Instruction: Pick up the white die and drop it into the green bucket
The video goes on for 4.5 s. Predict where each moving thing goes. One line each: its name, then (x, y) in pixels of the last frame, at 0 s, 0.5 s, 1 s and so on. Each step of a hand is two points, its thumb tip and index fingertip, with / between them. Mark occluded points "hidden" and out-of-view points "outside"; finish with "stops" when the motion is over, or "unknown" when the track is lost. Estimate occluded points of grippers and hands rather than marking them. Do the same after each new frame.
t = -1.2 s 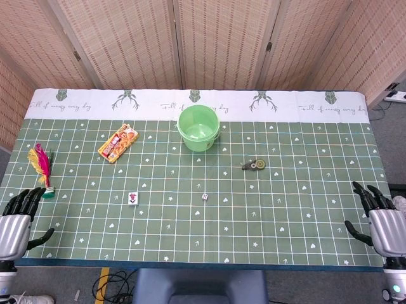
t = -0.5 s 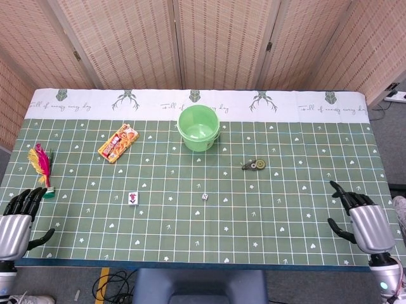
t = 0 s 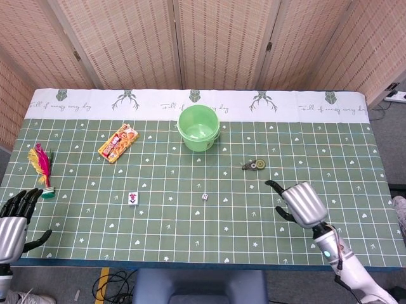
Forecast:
white die: (205, 197) (205, 197) (205, 197) (205, 197) hidden hidden hidden (207, 174) (205, 156) (207, 158)
left robot hand: (51, 231)/(42, 190) (47, 233)/(37, 192) (43, 235)/(32, 194) (39, 235)/(27, 194) (36, 236)/(23, 195) (35, 237)/(22, 196) (38, 236)/(26, 195) (42, 235)/(30, 194) (44, 235)/(34, 194) (49, 232)/(39, 191)
right robot hand: (277, 208)/(266, 182) (239, 203)/(228, 184) (219, 202)/(209, 186) (210, 202)/(202, 190) (206, 201)/(198, 191) (206, 200)/(199, 191) (209, 191)/(200, 177) (213, 180)/(201, 159) (244, 177)/(232, 144) (298, 191)/(290, 155)

